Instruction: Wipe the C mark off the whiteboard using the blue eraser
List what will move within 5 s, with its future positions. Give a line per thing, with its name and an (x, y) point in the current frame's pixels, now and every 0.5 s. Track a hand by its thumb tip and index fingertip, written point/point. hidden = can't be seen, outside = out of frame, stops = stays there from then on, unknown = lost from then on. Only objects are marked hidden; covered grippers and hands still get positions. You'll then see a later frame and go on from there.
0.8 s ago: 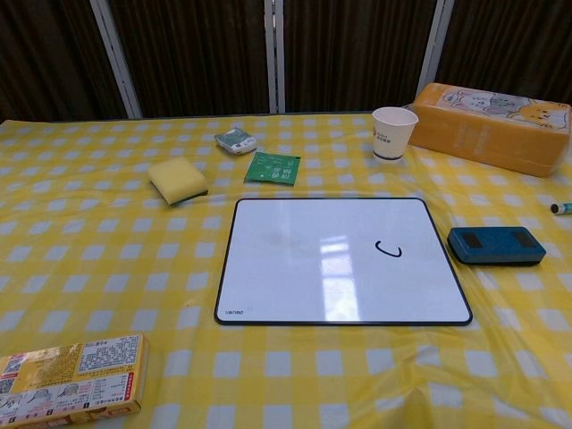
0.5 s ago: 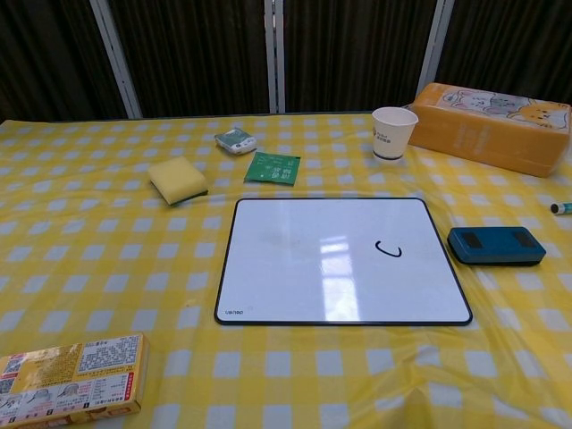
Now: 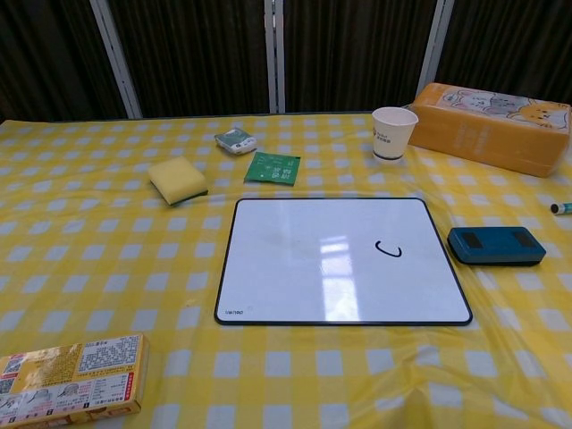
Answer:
blue whiteboard eraser: (496, 246) (496, 246) (496, 246) (496, 246) (496, 246) (491, 237) (416, 222) (347, 214) (313, 234) (344, 238) (382, 234)
five-fingered robot hand: outside outside (562, 257)/(516, 193) (515, 261)/(480, 214) (500, 265)/(469, 223) (483, 254)/(467, 218) (407, 239)/(395, 200) (338, 231)/(329, 191) (304, 251)/(297, 212) (333, 255)/(327, 217) (371, 250)/(365, 214)

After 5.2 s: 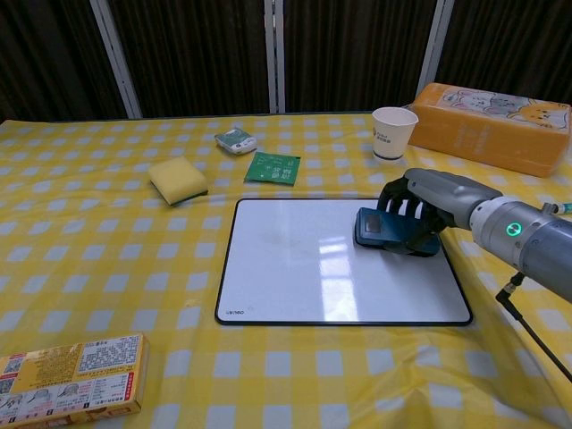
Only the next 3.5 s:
blue whiteboard eraser: (397, 232) (348, 247) (343, 249) (404, 237) (470, 198) (506, 218) (518, 240) (499, 248)
five-fingered robot hand: (385, 247)/(380, 213) (335, 263)/(330, 227) (331, 265)/(326, 228) (391, 252)/(388, 216) (456, 211)/(452, 176) (497, 237)/(484, 197) (520, 260)/(488, 214) (564, 234)/(531, 139)

